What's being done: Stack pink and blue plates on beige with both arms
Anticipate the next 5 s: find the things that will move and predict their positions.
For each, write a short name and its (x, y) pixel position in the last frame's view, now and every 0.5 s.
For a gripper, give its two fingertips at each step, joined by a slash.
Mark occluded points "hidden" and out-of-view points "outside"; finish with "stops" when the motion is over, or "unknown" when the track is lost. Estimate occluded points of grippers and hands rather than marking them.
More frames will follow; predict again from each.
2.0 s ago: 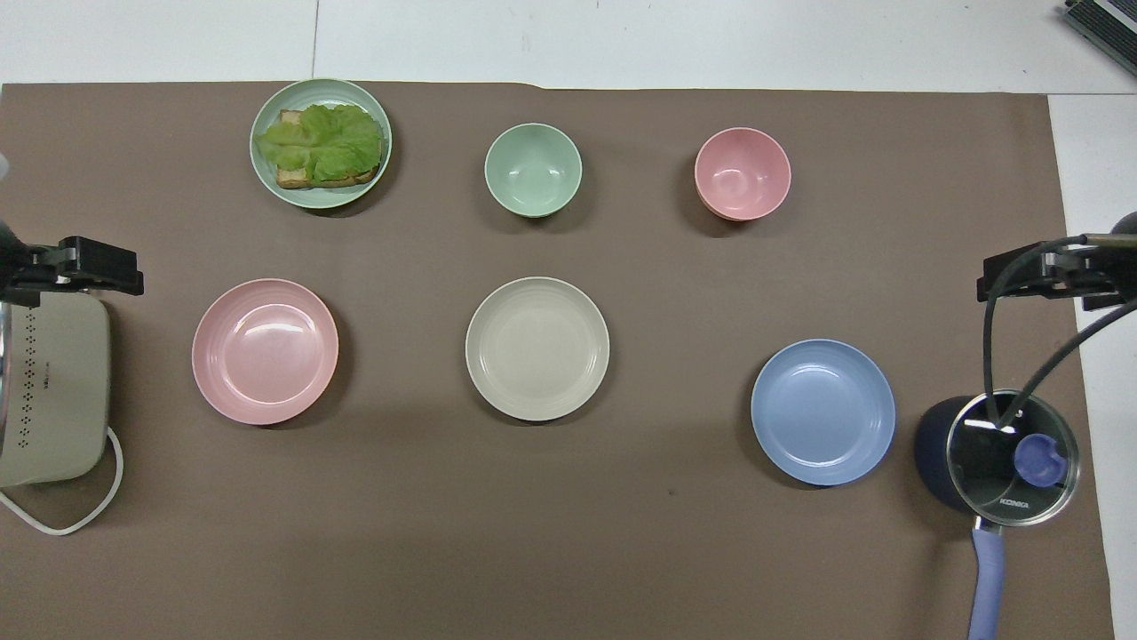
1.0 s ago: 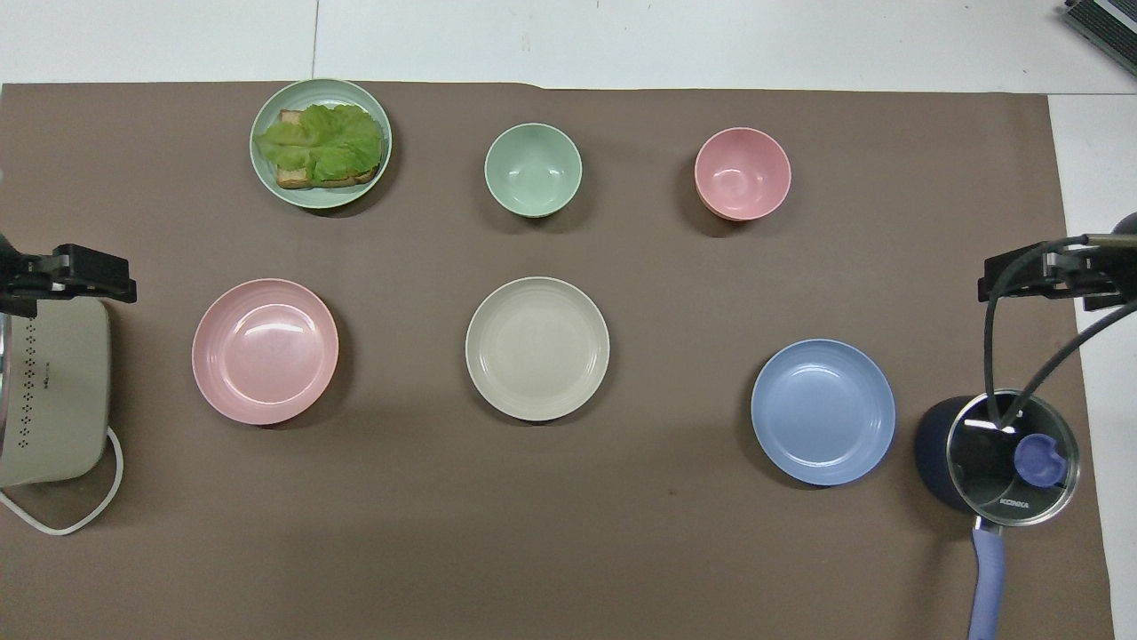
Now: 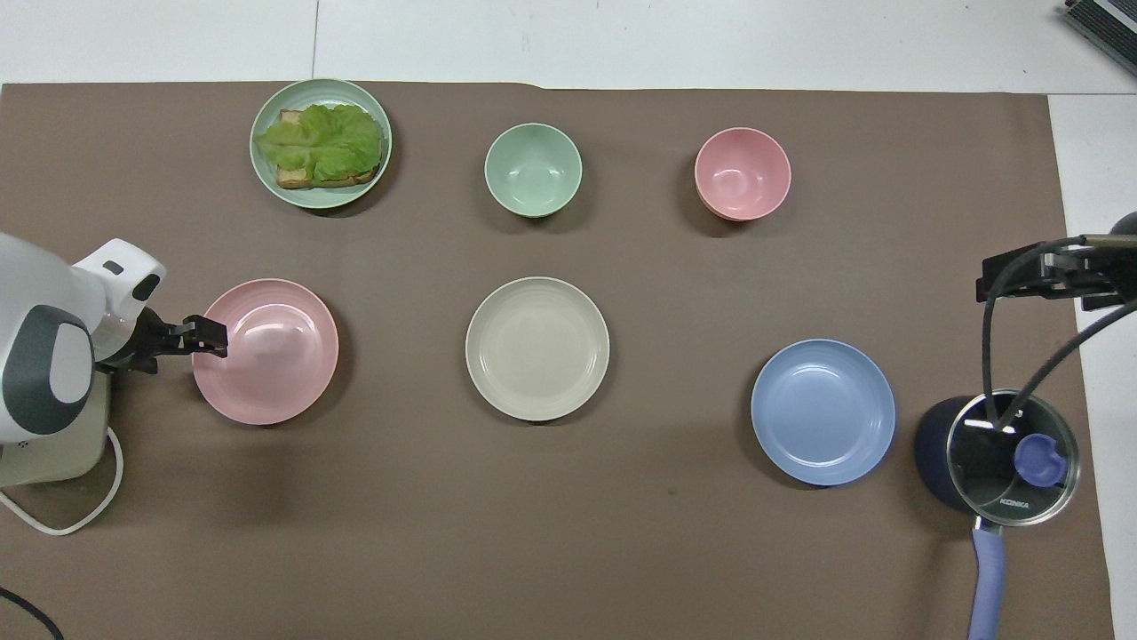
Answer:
pink plate: (265, 352) (265, 352) (263, 359) (263, 378) (297, 352) (456, 354) (514, 359) (536, 349) stops
robot's left gripper: (219, 348)/(154, 364) (232, 381)/(168, 397) (211, 396)/(197, 399) (180, 392)/(177, 393) (218, 372)/(215, 373) (380, 375)/(377, 376) (456, 379)/(453, 380) (469, 369)/(454, 375) (449, 342)/(387, 363) (324, 315)/(257, 327) (206, 294)/(125, 300)

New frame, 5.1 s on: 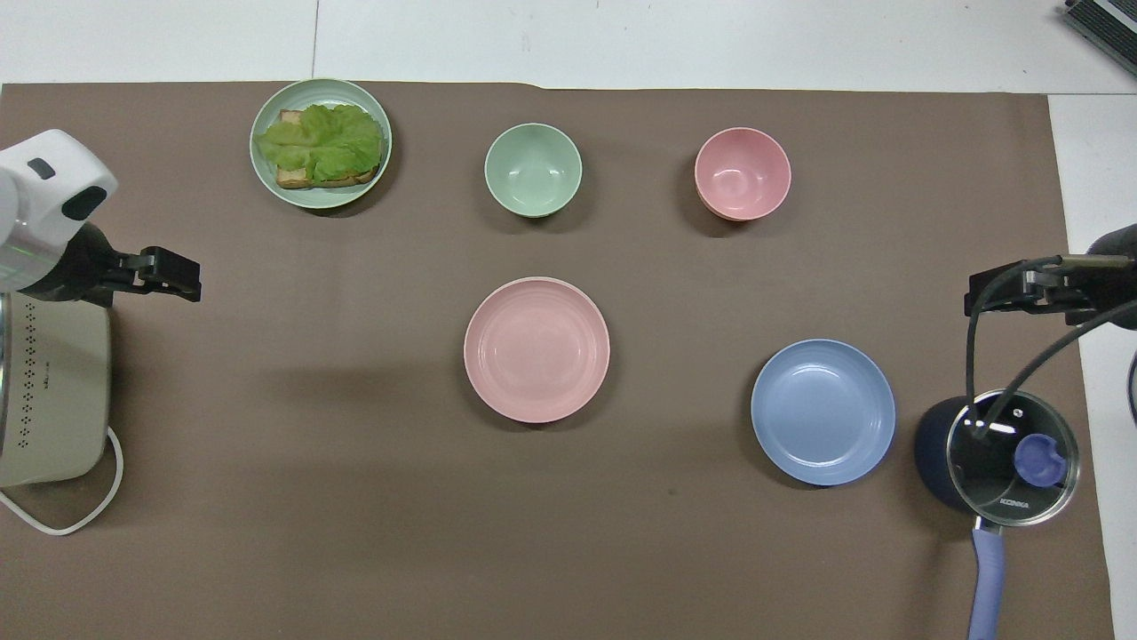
blue plate: (823, 412) (823, 412) (823, 412) (823, 412) (823, 412) (815, 411) (759, 390) (624, 337) (543, 328) (533, 342) (537, 345)
robot's left gripper: (190, 290)/(106, 296) (137, 284)/(41, 290) (126, 283)/(28, 292) stops
robot's right gripper: (1068, 312)/(972, 305) (1000, 336)/(920, 329) (948, 370)/(881, 366) (914, 388)/(856, 387) (903, 404)/(860, 407) (883, 411)/(870, 411) (839, 388)/(837, 388) (699, 346)/(696, 345) (613, 350)/(610, 349) (602, 365)/(599, 364) (615, 369)/(595, 362)

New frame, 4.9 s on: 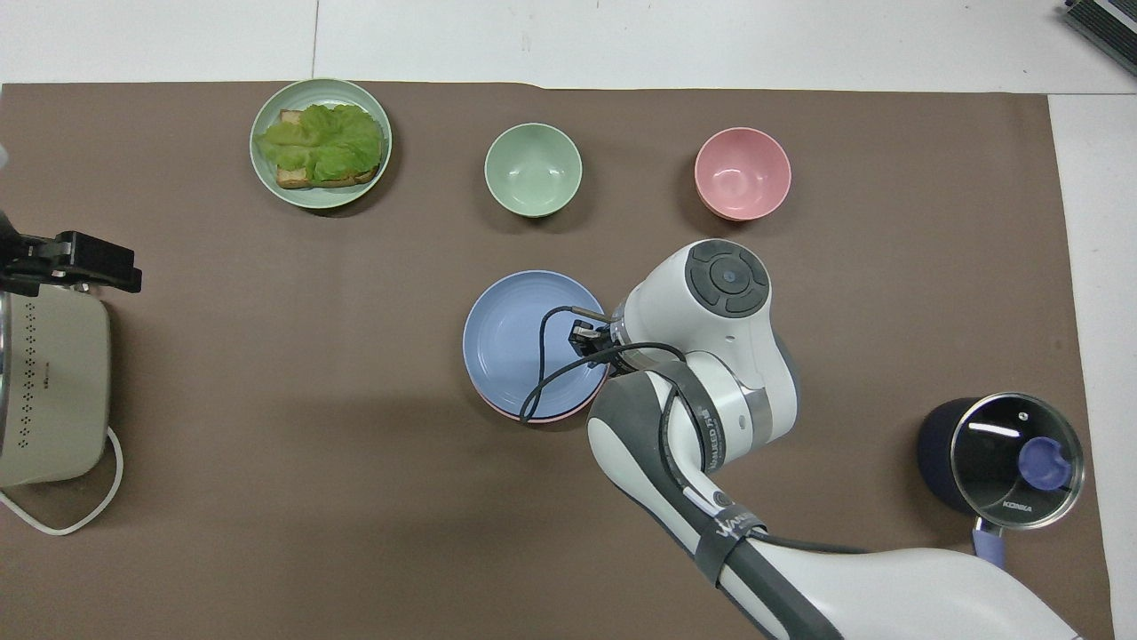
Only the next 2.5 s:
robot's right gripper: (610, 368)/(596, 363) (692, 361)/(627, 341) (831, 318)/(755, 301) (985, 293)/(896, 281) (1046, 312)/(946, 302) (1043, 307)/(943, 304)

